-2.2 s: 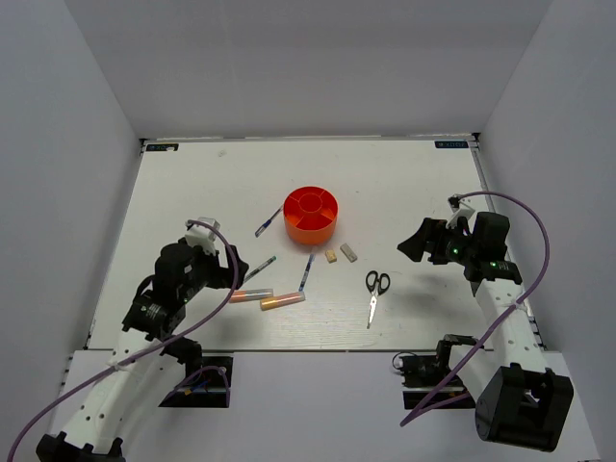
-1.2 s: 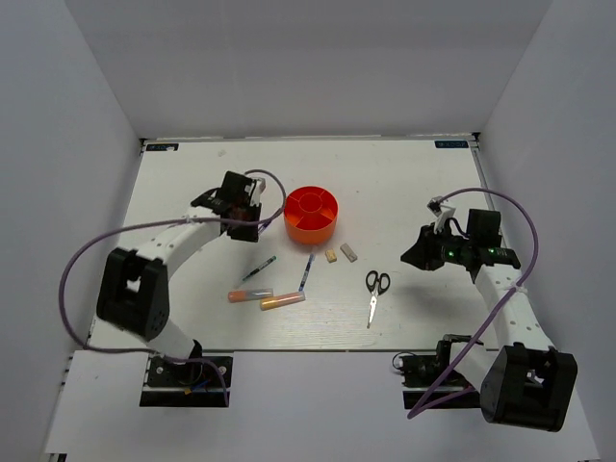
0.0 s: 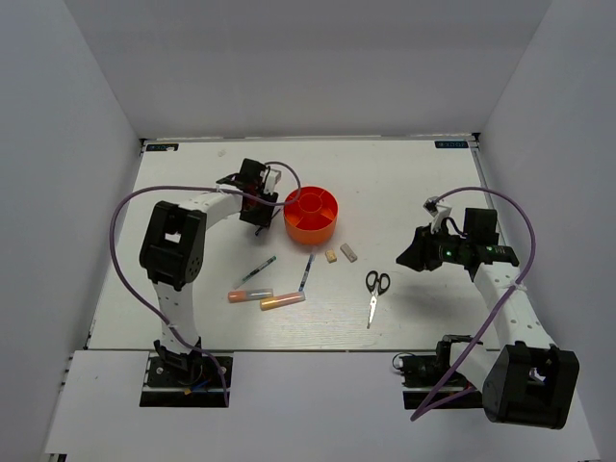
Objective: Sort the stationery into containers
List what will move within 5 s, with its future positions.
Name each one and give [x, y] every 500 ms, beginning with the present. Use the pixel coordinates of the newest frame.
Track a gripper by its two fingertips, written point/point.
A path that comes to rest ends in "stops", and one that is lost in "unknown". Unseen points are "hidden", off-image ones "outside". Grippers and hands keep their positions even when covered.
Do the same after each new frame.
blue pen: [269, 220] [262, 223] [250, 244] [249, 244] [248, 243] [253, 227] [278, 195] [296, 191] [294, 200] [290, 204] [288, 208]
robot's left gripper: [258, 223]/[269, 226] [259, 231]/[260, 231] [243, 249]/[252, 251] [249, 234]/[258, 236] [253, 233]/[253, 233] [251, 205]/[251, 205] [283, 178]/[283, 178] [302, 179]/[302, 179] [295, 189]/[295, 189] [287, 197]/[296, 198] [287, 195]/[287, 195]

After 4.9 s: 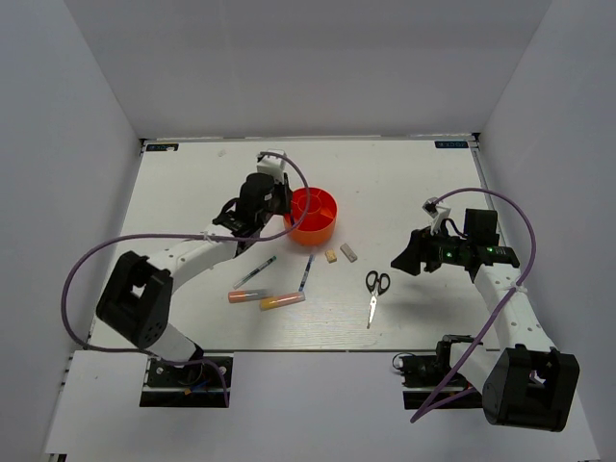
yellow-capped highlighter: [282, 300] [282, 300] [282, 300] [282, 300] [282, 300] [282, 300] [283, 293] [298, 234] [310, 206] [315, 208] [321, 213]
robot's left gripper: [287, 192]/[291, 192] [258, 243]/[272, 249] [269, 266]/[277, 271] [282, 280]/[289, 287] [288, 292]/[296, 302] [283, 290]/[293, 304] [287, 292]/[290, 297] [298, 225]/[303, 228] [313, 194]/[319, 196] [317, 199]/[322, 200] [324, 197]/[329, 200]

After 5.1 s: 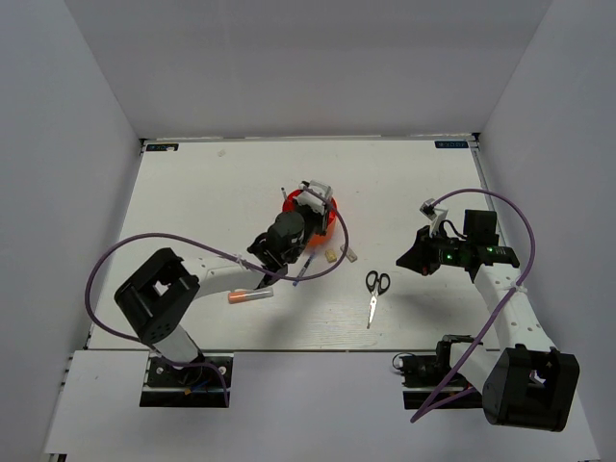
orange-capped highlighter: [250, 295] [250, 295] [250, 295] [250, 295] [250, 295] [250, 295] [250, 295] [250, 295] [250, 296] [274, 275] [301, 246]
robot's left gripper: [324, 199]/[330, 201] [320, 200]/[326, 202] [318, 199]/[324, 202] [314, 204]/[322, 207] [312, 208]/[323, 212] [269, 228]/[286, 233] [243, 283]/[256, 288] [253, 286]/[267, 299] [260, 288]/[267, 297] [268, 291]/[272, 296] [313, 210]/[319, 214]

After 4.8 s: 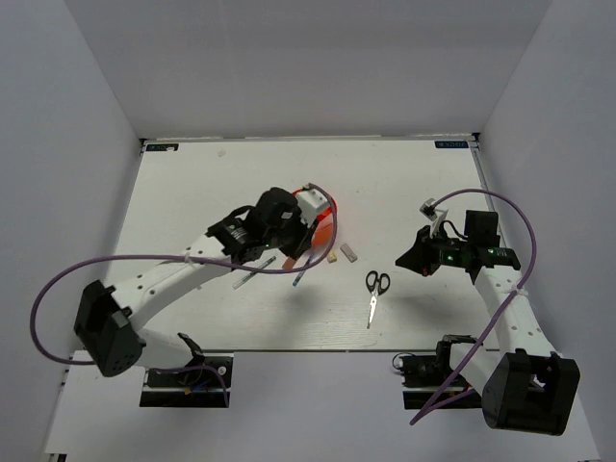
orange-capped highlighter: [301, 246] hidden hidden hidden hidden [319, 219] stops
robot's left gripper: [304, 240]/[310, 245] [317, 195]/[324, 197] [316, 192]/[323, 194] [314, 204]/[321, 206] [313, 207]/[328, 211] [319, 210]/[319, 210] [228, 244]/[239, 242] [226, 271]/[241, 264] stops
robot's right gripper: [396, 261]/[396, 261] [396, 260]/[396, 260] [396, 260]/[396, 260] [396, 260]/[396, 260] [395, 261]/[396, 260] [390, 265]/[404, 255] [391, 262]/[394, 259] [362, 255]/[372, 249] [344, 253]/[354, 246] [346, 251]/[348, 249] [361, 236]/[363, 234]

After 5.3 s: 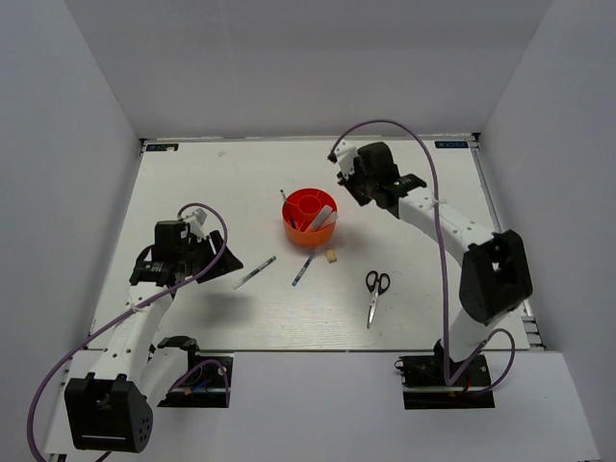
robot's right gripper: [353, 192]/[355, 190] [328, 195]/[330, 193] [322, 199]/[326, 196] [323, 199]/[330, 193] [354, 216]/[356, 214] [338, 268]/[349, 260] [324, 259]/[336, 251] [336, 258]/[340, 255] [356, 215]/[360, 212] [332, 190]/[336, 187] [326, 201]/[329, 198]

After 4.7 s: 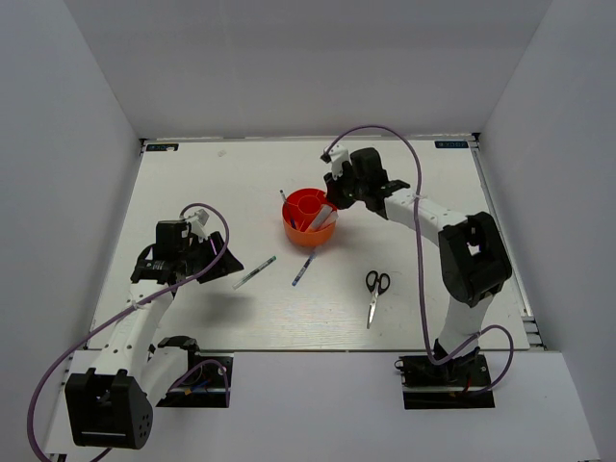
green pen: [255, 272] [255, 272] [255, 272] [255, 272] [255, 272] [255, 272] [255, 272] [257, 273] [253, 267] [286, 192] [299, 172]
robot's left gripper: [228, 271]/[242, 266] [228, 272]/[242, 266] [228, 272]/[242, 267] [234, 273]/[242, 270] [243, 258]/[251, 258] [249, 263]/[256, 266] [254, 263]/[262, 266] [260, 267]/[261, 268] [257, 259]/[258, 259] [289, 186]/[290, 186] [305, 162]/[306, 163]
robot's right gripper: [328, 198]/[332, 195] [324, 204]/[327, 201] [322, 203]/[330, 197] [364, 192]/[375, 187] [388, 269]/[388, 269] stops

